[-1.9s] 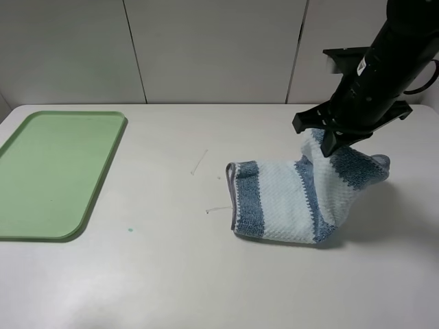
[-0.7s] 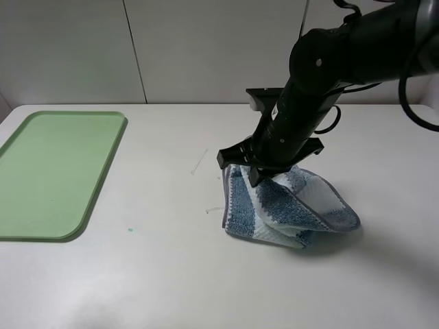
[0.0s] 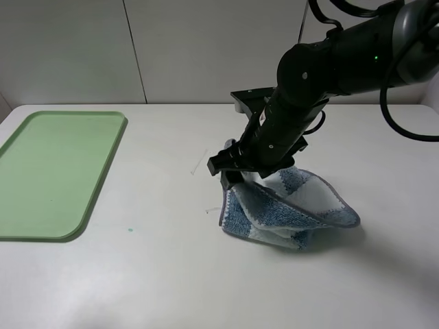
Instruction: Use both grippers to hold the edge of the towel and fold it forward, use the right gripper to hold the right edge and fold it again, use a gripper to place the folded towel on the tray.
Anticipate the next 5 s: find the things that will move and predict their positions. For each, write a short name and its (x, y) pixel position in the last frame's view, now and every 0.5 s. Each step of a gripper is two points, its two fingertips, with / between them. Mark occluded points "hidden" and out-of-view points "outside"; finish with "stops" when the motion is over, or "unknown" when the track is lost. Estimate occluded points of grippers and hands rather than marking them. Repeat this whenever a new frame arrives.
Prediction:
blue and white striped towel: (280, 202) (280, 202) (280, 202) (280, 202) (280, 202) (280, 201) (278, 201) (276, 199) (273, 199) (269, 198) (265, 197)
right gripper: (228, 189)/(264, 179) (234, 192)/(285, 175) (288, 199)/(333, 176) (314, 239)/(337, 216) (323, 248)/(336, 214) (328, 246)/(335, 215) (327, 221)/(330, 215) (324, 214)/(327, 208) (311, 190)/(314, 184) (298, 166)/(301, 160) (280, 145)/(283, 141)

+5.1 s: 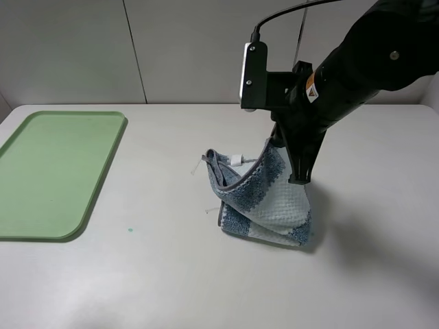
blue and white striped towel: (263, 197) (256, 198) (254, 201) stops
right gripper: (273, 145)/(276, 141) (240, 171)/(243, 166) (227, 191)/(231, 186) (218, 201)/(222, 193) (205, 203)/(210, 188) (207, 185)/(218, 164) (227, 174)/(248, 144) outside outside outside outside

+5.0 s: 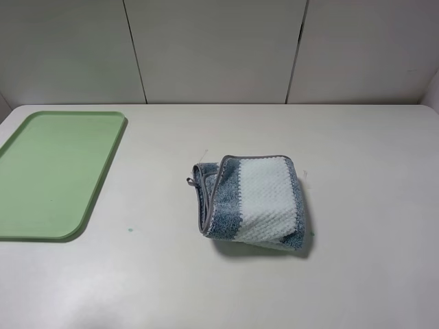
left gripper: outside outside outside outside outside outside (92, 145)/(80, 152) (176, 151)/(144, 158) (207, 182)/(152, 193) (229, 186)/(174, 196) (247, 197)/(194, 203)

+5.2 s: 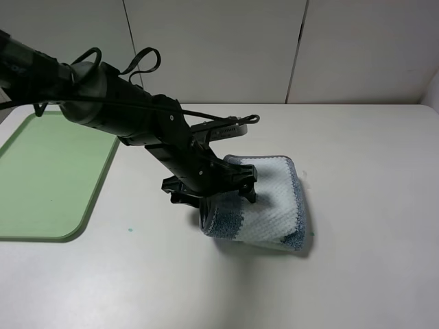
blue and white striped towel: (252, 202) (258, 202) (259, 202) (259, 201) (260, 201) (259, 200) (241, 197) (210, 184) (172, 171) (127, 165) (82, 162)
left gripper: (254, 202)/(202, 206) (261, 202)/(213, 206) (259, 202)/(224, 205) (256, 201)/(234, 204) (253, 201)/(245, 203) (252, 201)/(244, 203) (236, 196)/(228, 198) (206, 181)/(199, 182) (171, 167)/(163, 168) (126, 162)/(119, 164) (81, 161)/(74, 162)

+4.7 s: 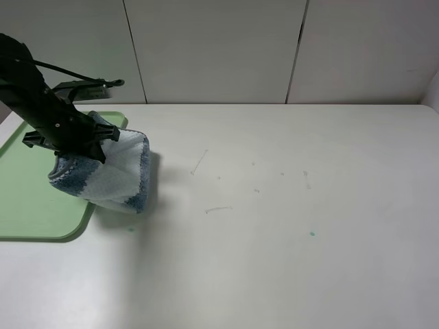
blue and white striped towel: (104, 164) (70, 160) (52, 159) (44, 163) (44, 164) (42, 167) (42, 168) stops
left gripper: (104, 162)/(96, 164) (68, 159)/(61, 161) (50, 159)/(43, 160) (44, 164)/(34, 165) (50, 165)/(25, 168) (56, 164)/(5, 168) (44, 151)/(0, 156) (22, 140)/(0, 144) (7, 133)/(0, 136) outside outside

